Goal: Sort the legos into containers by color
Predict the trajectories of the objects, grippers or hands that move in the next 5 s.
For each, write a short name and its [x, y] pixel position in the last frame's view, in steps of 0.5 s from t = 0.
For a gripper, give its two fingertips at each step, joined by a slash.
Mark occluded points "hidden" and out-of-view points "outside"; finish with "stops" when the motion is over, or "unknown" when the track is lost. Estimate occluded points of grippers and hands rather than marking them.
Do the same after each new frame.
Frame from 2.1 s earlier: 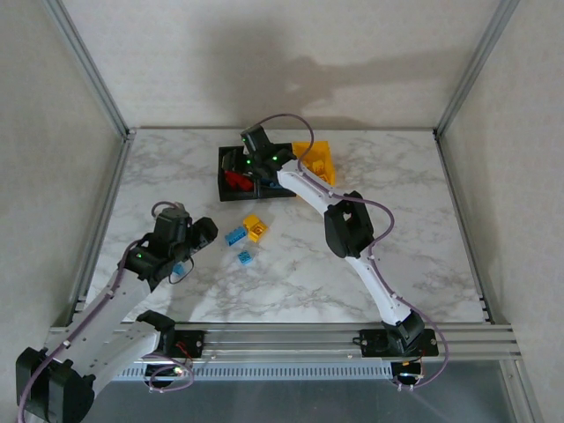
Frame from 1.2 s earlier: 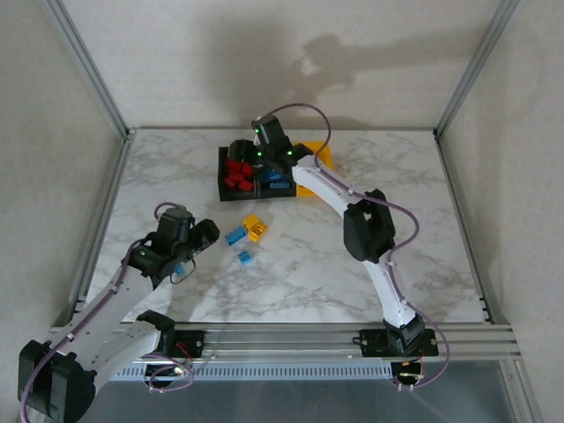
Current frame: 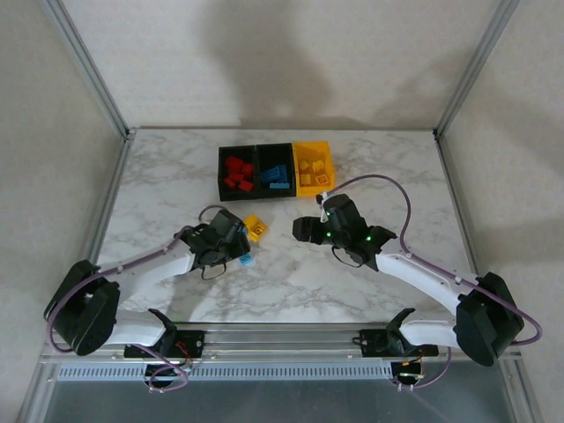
small blue lego brick: [245, 257] [247, 259] hidden hidden hidden [284, 174] stops
robot's left gripper: [223, 253]/[242, 245] [238, 255]/[252, 251] [242, 246]/[251, 244] [263, 208]/[271, 206] [275, 165]/[282, 163] [275, 162]/[286, 159] [267, 168]/[285, 164] [222, 210]/[243, 204] [171, 262]/[192, 245] [170, 272]/[182, 260] [176, 264]/[180, 260]
robot's right gripper: [295, 226]/[313, 227] [300, 231]/[318, 232] [304, 231]/[322, 232] [310, 233]/[327, 235] [314, 238]/[332, 241] [317, 238]/[335, 242] [317, 239]/[334, 242] [304, 237]/[322, 238] [295, 239]/[312, 239] stops

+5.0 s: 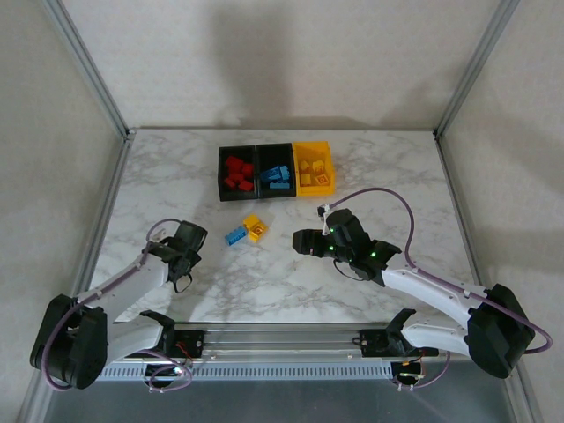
robot's left gripper: [176, 263]/[180, 260] [196, 229]/[200, 227] [245, 184]/[247, 183] [274, 156]/[276, 155] [269, 163]/[280, 159] [251, 177]/[269, 171] [224, 225]/[248, 222] [232, 229]/[255, 227] [231, 240]/[248, 239] [234, 240]/[240, 239] [248, 198]/[254, 197]
robot's right gripper: [295, 238]/[312, 238] [297, 235]/[315, 236] [304, 233]/[322, 235] [308, 235]/[327, 237] [309, 237]/[328, 239] [307, 234]/[327, 236] stops

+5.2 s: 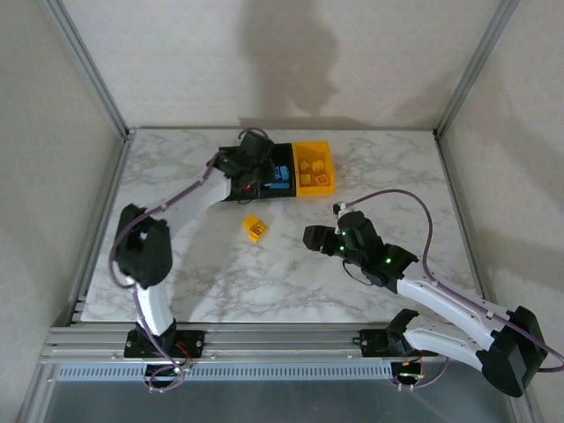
small yellow lego brick: [251, 221] [251, 221] [251, 221] [251, 221] [251, 221] [251, 221] hidden hidden hidden hidden [308, 169]
robot's left gripper: [263, 174]/[269, 173] [272, 156]/[278, 155] [264, 159]/[279, 156] [236, 183]/[255, 179] [196, 241]/[216, 232] [196, 251]/[215, 239] [196, 252]/[216, 240] [201, 250]/[220, 239] [230, 235]/[249, 226] [245, 231]/[265, 224] [243, 231]/[263, 223]
robot's right gripper: [307, 232]/[325, 234] [308, 233]/[327, 236] [306, 234]/[325, 236] [293, 222]/[313, 223] [252, 215]/[273, 213] [243, 218]/[262, 213] [239, 224]/[256, 218] [245, 220]/[256, 217] [282, 189]/[294, 188] [307, 166]/[318, 167] [303, 159]/[317, 162]

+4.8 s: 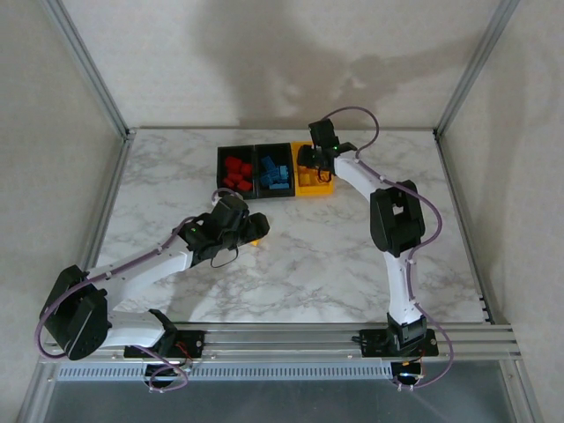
stepped yellow lego brick: [256, 235] [256, 235] [256, 235] [257, 236] [258, 237] [260, 238] [286, 226] [311, 207] [311, 193] [311, 179] [312, 173]
robot's left gripper: [244, 231]/[264, 224] [243, 230]/[262, 223] [238, 231]/[259, 224] [217, 239]/[237, 229] [212, 245]/[232, 233] [214, 248]/[233, 236] [232, 245]/[251, 236] [255, 233]/[275, 225] [252, 232]/[272, 224] [237, 221]/[258, 211] [194, 194]/[224, 181]
robot's right gripper: [304, 158]/[316, 160] [302, 158]/[319, 162] [307, 179]/[328, 182] [269, 227]/[292, 228] [243, 228]/[264, 229] [250, 232]/[261, 232] [285, 233]/[293, 234] [316, 176]/[324, 178] [304, 161]/[317, 165] [315, 164]/[339, 170] [353, 173]/[385, 182]

